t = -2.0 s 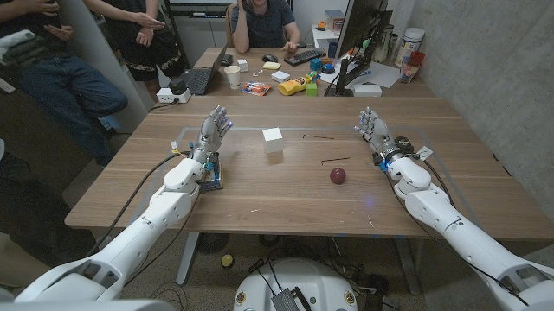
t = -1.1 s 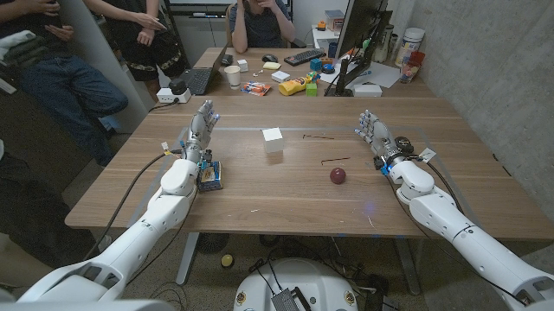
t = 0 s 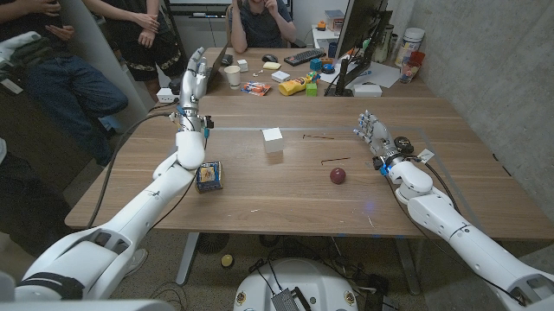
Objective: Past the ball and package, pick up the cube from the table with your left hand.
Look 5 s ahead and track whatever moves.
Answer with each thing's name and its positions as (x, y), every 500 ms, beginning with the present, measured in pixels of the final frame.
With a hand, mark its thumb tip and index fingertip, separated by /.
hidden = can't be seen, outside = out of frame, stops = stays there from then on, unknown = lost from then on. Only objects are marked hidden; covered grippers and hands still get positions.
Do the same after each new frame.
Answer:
left hand: (203, 64)/(201, 48) (212, 48)/(204, 28) (233, 32)/(228, 10) (252, 28)/(251, 5) (271, 28)/(275, 4) (283, 38)/(287, 13) (288, 52)/(295, 26) (290, 70)/(300, 43) (291, 84)/(302, 60) (292, 97)/(304, 78) (291, 109)/(302, 89)

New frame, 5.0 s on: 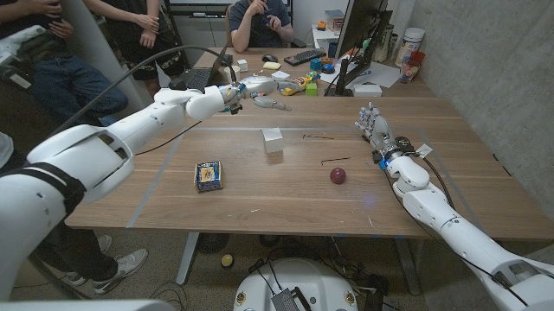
white cube: (273, 140) (273, 140) (273, 140) (273, 140) (273, 140) (274, 140) (273, 139) (272, 138) (272, 136) (272, 128) (273, 120)
left hand: (291, 109)/(302, 89) (287, 124)/(299, 106) (281, 135)/(294, 119) (276, 141)/(290, 126) (272, 145)/(287, 131) (269, 149)/(286, 136) (269, 147)/(285, 136) (269, 145)/(284, 136) (268, 143)/(283, 134) (270, 136)/(283, 126) (271, 128)/(284, 118)

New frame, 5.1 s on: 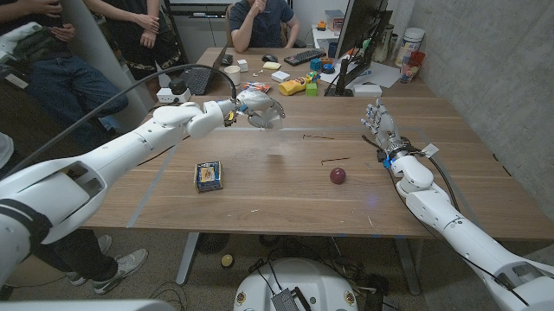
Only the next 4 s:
white cube: (273, 118) (273, 106) (273, 97) (273, 88) (272, 81) (271, 72) (269, 64) stops
left hand: (271, 126)/(284, 117) (271, 115)/(285, 104) (272, 106)/(285, 95) (272, 98)/(285, 85) (271, 90)/(284, 77) (269, 82)/(282, 68) (266, 72)/(279, 58) (266, 68)/(278, 53) (266, 68)/(278, 53)

